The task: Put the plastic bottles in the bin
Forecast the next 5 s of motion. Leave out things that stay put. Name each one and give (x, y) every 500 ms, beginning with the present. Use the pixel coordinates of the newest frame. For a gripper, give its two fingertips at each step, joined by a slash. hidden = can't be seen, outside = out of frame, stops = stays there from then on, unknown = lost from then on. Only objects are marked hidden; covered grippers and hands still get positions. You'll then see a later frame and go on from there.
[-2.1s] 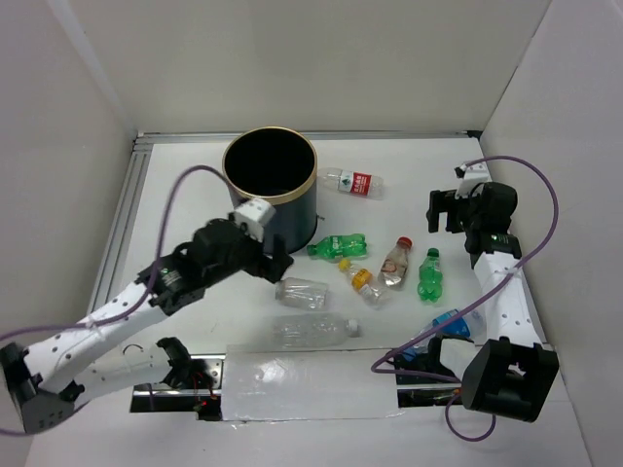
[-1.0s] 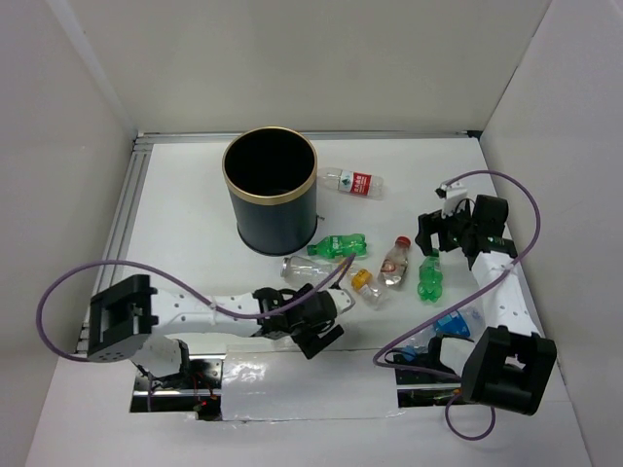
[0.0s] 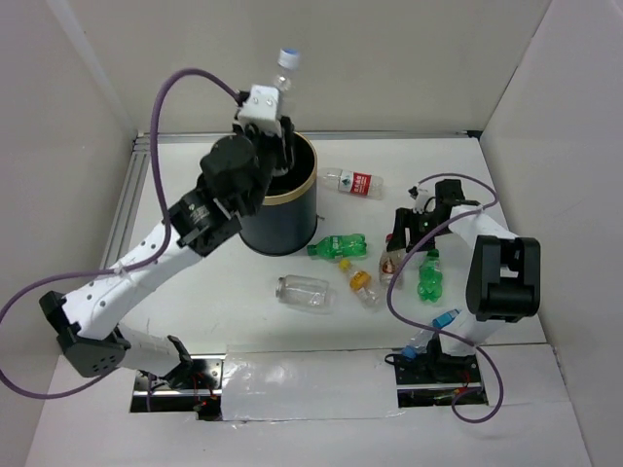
large clear bottle with white cap: (281, 113) hidden (289, 184) (290, 185) hidden hidden hidden hidden hidden hidden hidden
short clear bottle with silver cap: (303, 291) (306, 278) (306, 277) (304, 283) (306, 284) (315, 280) (307, 252) (290, 193) hidden hidden hidden
small bottle with red cap: (391, 261) (400, 262) (395, 250) (382, 183) (293, 131) (260, 184) (255, 191) hidden hidden hidden hidden
green bottle with label: (339, 247) (339, 247) (339, 247) (339, 247) (339, 247) (339, 247) (339, 247) (339, 247) (339, 247) (342, 239) (343, 180)
bottle with yellow cap and orange label: (360, 282) (350, 293) (349, 293) (348, 293) (349, 293) (355, 292) (351, 292) (339, 291) stops
robot's left gripper: (274, 123)/(293, 126) (251, 137)/(268, 137) (277, 161)/(314, 168) (268, 290)/(295, 272) (285, 294)/(301, 267) (299, 289)/(311, 267) (299, 280)/(322, 266) (231, 169)/(256, 151) (224, 159)/(259, 145) (283, 246)/(315, 260) (302, 282)/(329, 298)
robot's right gripper: (388, 249)/(406, 250) (384, 256)/(405, 259) (379, 258)/(398, 258) (379, 175)/(395, 165) (271, 140)/(279, 117) (296, 165)/(310, 141) (370, 236)/(374, 225) (360, 258)/(363, 227) (347, 256)/(345, 226) (346, 250)/(344, 237) (360, 168)/(364, 144)

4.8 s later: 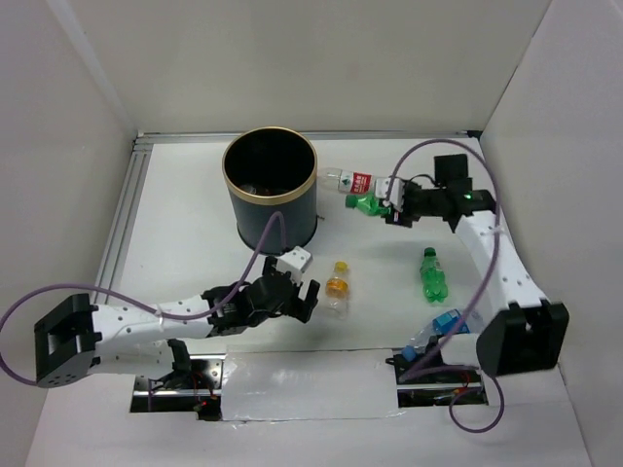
green bottle with label: (376, 205) (283, 135) (280, 161) hidden hidden (286, 176) stops
small green bottle: (433, 276) (433, 276) (433, 276) (433, 276) (433, 276) (435, 276) (377, 179) (289, 149) (271, 182) (270, 188) (270, 188)
bottle with yellow cap and orange label: (337, 289) (337, 288) hidden (296, 125) hidden (265, 172) stops
robot's left gripper: (289, 283)/(317, 299) (314, 279)/(341, 295) (321, 282)/(341, 291) (318, 174)/(344, 180) (253, 140)/(284, 139) (299, 163)/(319, 167) (322, 293)/(344, 314) (334, 305)/(354, 327) (387, 306)/(403, 328) (415, 338)/(423, 358) (420, 340)/(426, 351)
robot's right gripper: (380, 216)/(381, 194) (283, 155)/(284, 124) (334, 142)/(354, 121) (417, 218)/(444, 216) (422, 264)/(450, 264) (425, 285)/(440, 286) (386, 170)/(397, 156) (271, 146)/(275, 122) (344, 147)/(361, 131) (397, 187)/(414, 178) (399, 199)/(415, 191)

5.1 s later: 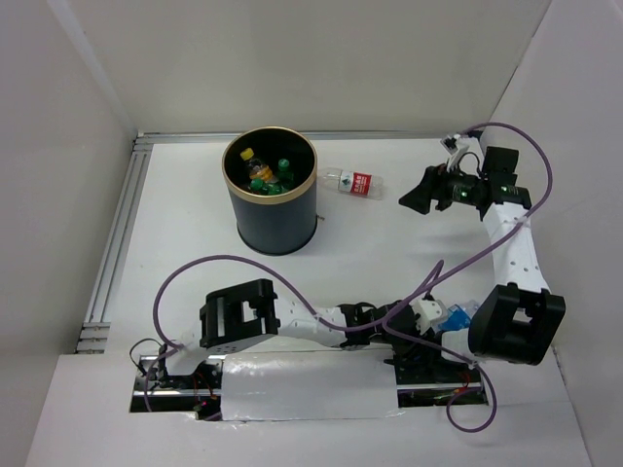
clear bottle with blue label: (446, 324) (444, 322) (439, 320) (413, 306) (369, 227) (314, 172) (269, 137) (273, 152) (275, 159) stops
clear bottle with red label: (346, 182) (346, 182) (346, 182) (346, 182) (346, 182) (346, 182) (346, 182) (346, 182) (346, 182) (345, 181) (354, 109)
robot's left gripper: (420, 340)/(425, 351) (417, 338)/(423, 348) (397, 331)/(406, 345) (380, 322)/(389, 332) (328, 257)/(341, 267) (242, 194)/(259, 195) (239, 179)/(254, 179) (235, 176)/(270, 178) (213, 199)/(251, 200) (212, 256)/(246, 253) (219, 269)/(251, 265)
robot's right gripper: (400, 200)/(416, 192) (403, 202)/(419, 195) (403, 202)/(419, 195) (403, 205)/(420, 198) (409, 186)/(428, 178) (400, 178)/(419, 169) (395, 179)/(414, 170) (388, 180)/(405, 168) (346, 173)/(355, 149) (349, 187)/(351, 181) (348, 116)/(355, 99)

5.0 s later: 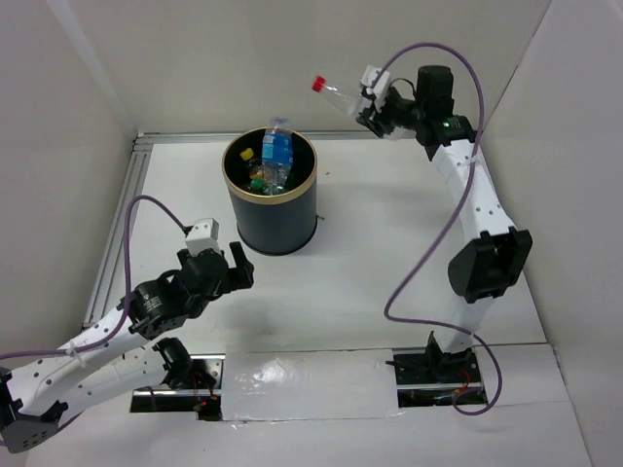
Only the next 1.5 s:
clear bottle with red label: (361, 108) (277, 125) (267, 159) (292, 156)
robot's left gripper: (218, 269)/(251, 265) (219, 273)/(250, 268) (224, 274)/(256, 269) (237, 264)/(269, 265)
robot's right gripper: (355, 121)/(362, 105) (273, 140)/(276, 123) (268, 177)/(273, 147) (340, 139)/(369, 116)

